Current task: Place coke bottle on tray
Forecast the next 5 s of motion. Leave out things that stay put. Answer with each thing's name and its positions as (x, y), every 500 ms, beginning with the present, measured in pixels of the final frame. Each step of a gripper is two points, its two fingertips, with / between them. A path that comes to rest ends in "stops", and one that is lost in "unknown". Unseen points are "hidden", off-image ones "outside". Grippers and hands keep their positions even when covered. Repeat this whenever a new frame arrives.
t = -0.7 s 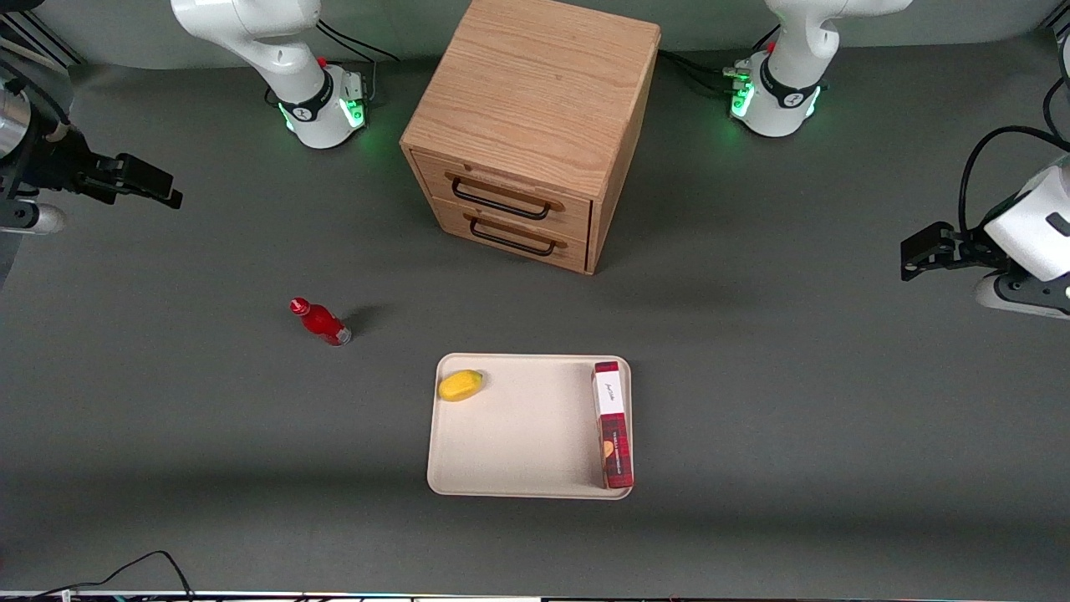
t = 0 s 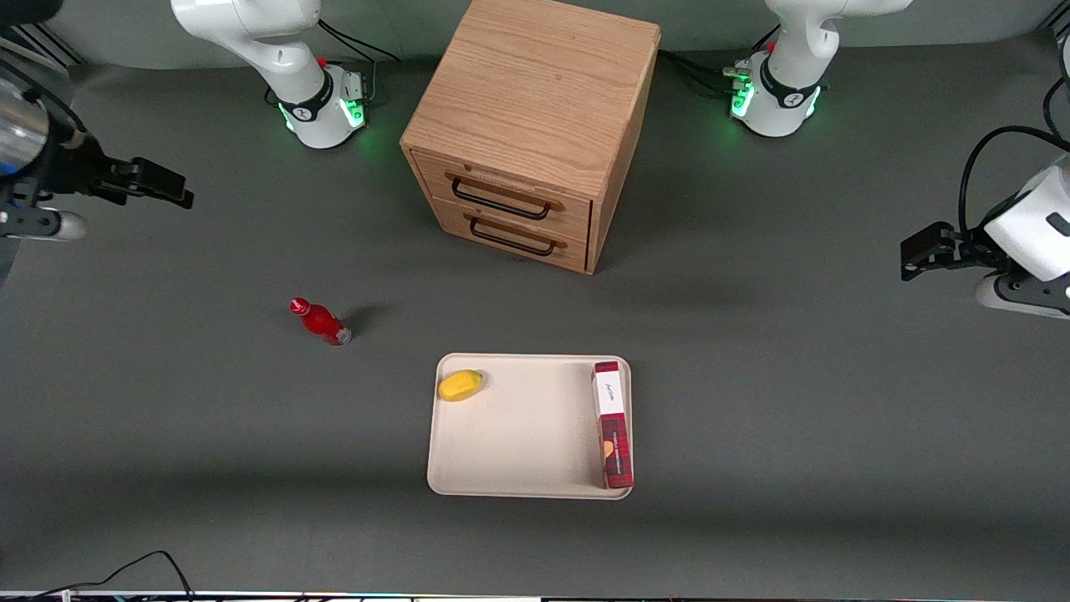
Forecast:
red coke bottle: (323, 323) (323, 323) (323, 323) (323, 323) (299, 304) (258, 271) (271, 276) (383, 360) (440, 425) (446, 439) (446, 441)
gripper: (132, 200)/(192, 203) (240, 282)/(291, 288) (274, 309)/(319, 316) (290, 310)/(324, 316) (300, 313)/(316, 315) (228, 273)/(248, 274) (196, 236)/(219, 236) (358, 354)/(375, 361) (420, 419)/(434, 429) (425, 425)/(439, 436) (363, 370)/(412, 398)

